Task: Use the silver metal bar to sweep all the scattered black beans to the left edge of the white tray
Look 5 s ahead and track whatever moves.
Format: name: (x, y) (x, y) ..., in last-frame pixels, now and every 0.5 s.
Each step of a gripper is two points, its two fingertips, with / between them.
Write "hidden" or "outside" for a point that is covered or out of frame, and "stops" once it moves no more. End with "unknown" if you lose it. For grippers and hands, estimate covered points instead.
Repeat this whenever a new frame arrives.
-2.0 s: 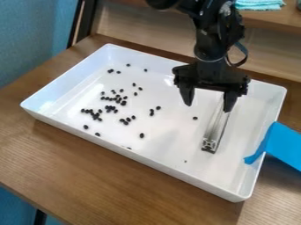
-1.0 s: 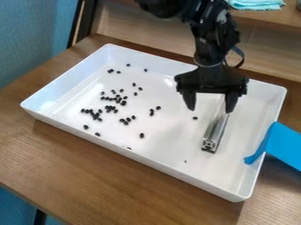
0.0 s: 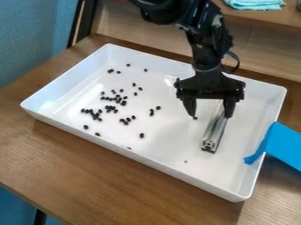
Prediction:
silver metal bar: (218, 122) (206, 119) (185, 111) (140, 101) (96, 101) (70, 100) (89, 70) (123, 97) (157, 123) (161, 128) (162, 133)
black beans: (117, 104) (117, 104) (117, 104) (112, 103) (93, 101) (73, 101) (69, 101) stops
black robot gripper: (193, 116)/(228, 118) (197, 116)/(215, 117) (177, 107)/(192, 108) (133, 96)/(148, 99) (92, 93)/(104, 96) (63, 92)/(77, 94) (82, 64)/(96, 64) (115, 90)/(131, 90) (149, 115)/(166, 117) (153, 121)/(170, 123) (154, 127)/(171, 130)

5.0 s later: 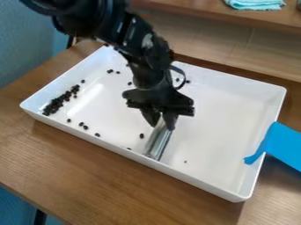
silver metal bar: (162, 133) (151, 132) (114, 124) (78, 115) (78, 97) (112, 76) (161, 87) (179, 94) (183, 100) (180, 99) (175, 96)
white tray: (162, 117) (162, 117) (159, 122) (156, 125) (157, 124) (157, 124) (157, 124) (157, 124) (157, 123) (159, 121) (160, 119)
black beans: (69, 101) (69, 101) (63, 106) (58, 110) (58, 109) (58, 109) (58, 109) (58, 109) (59, 108) (61, 106) (63, 103)
black robot gripper: (154, 127)/(171, 130) (145, 123)/(161, 127) (108, 116)/(121, 121) (71, 108)/(83, 114) (71, 90)/(84, 96) (105, 68)/(119, 71) (154, 79)/(170, 81) (173, 86)/(189, 88) (178, 94)/(193, 97) (175, 93)/(190, 95) (169, 90)/(184, 92)

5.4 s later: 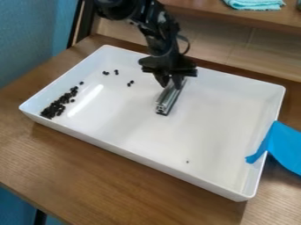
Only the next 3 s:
silver metal bar: (171, 93) (144, 92) (117, 90) (90, 88) (109, 76) (151, 91) (190, 118)
white tray: (162, 117) (160, 119) (159, 120) (157, 122) stops
black beans: (64, 101) (62, 103) (59, 105) (57, 107) stops
black robot gripper: (164, 87)/(179, 89) (137, 86)/(151, 88) (109, 84)/(123, 86) (82, 82)/(95, 84) (101, 70)/(115, 71) (145, 83)/(161, 85) (183, 110)/(202, 115)

